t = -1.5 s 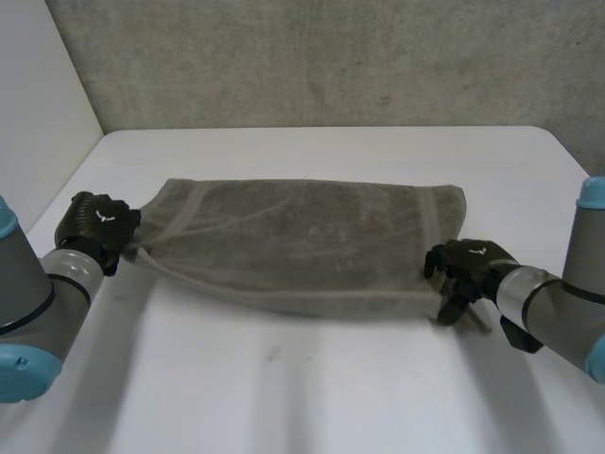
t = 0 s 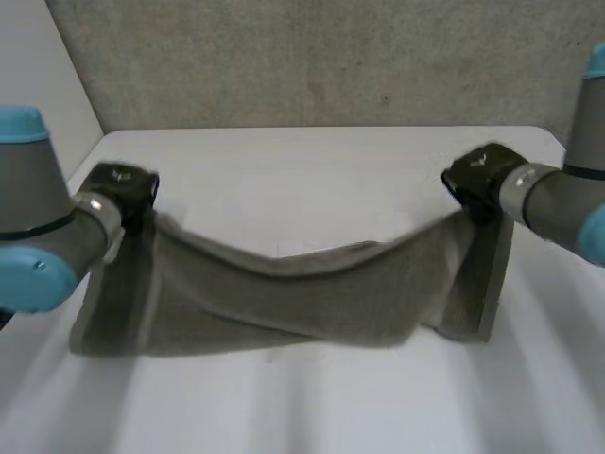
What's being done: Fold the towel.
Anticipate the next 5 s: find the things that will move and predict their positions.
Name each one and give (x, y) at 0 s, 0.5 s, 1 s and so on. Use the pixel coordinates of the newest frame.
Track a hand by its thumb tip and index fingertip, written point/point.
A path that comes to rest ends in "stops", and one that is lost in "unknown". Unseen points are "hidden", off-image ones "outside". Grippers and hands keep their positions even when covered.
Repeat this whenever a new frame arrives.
gray towel: (295, 292) (298, 302) (302, 312) (306, 306) (303, 300) (302, 297) (302, 297) (338, 302) (428, 314) (380, 317) (358, 318)
left robot hand: (141, 224)/(152, 203) (115, 286)/(129, 261) (90, 348)/(106, 319) (103, 293)/(115, 266) (125, 272)/(132, 225) (127, 258)/(128, 188) (120, 261)/(114, 171) (124, 275)/(119, 186) (125, 278)/(120, 189) (127, 281)/(122, 191) (179, 272)/(183, 177)
right robot hand: (477, 219)/(458, 200) (503, 270)/(478, 244) (528, 322)/(498, 289) (516, 277)/(488, 249) (487, 248)/(457, 199) (487, 251)/(455, 186) (500, 306)/(473, 251) (505, 323)/(491, 293) outside (271, 350)/(245, 315) (373, 325)/(334, 252)

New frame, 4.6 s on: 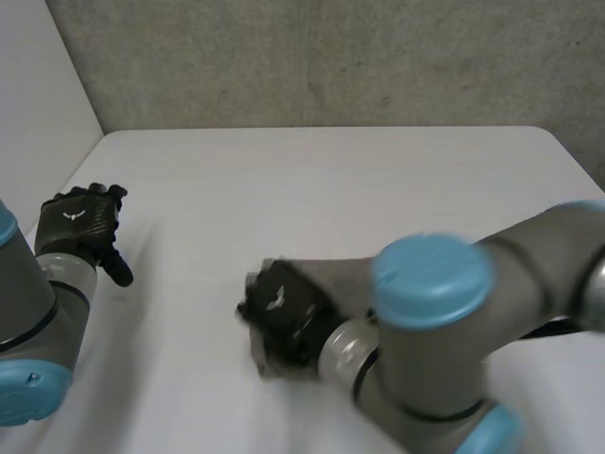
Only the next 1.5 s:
gray towel: (363, 317) (357, 319) (361, 316) (331, 320)
left robot hand: (128, 281)/(123, 191) (192, 270)/(199, 173) (230, 264)/(242, 164) (224, 253)/(235, 147)
right robot hand: (271, 350)/(245, 315) (399, 319)/(356, 236) (458, 343)/(441, 298) (324, 362)/(299, 323)

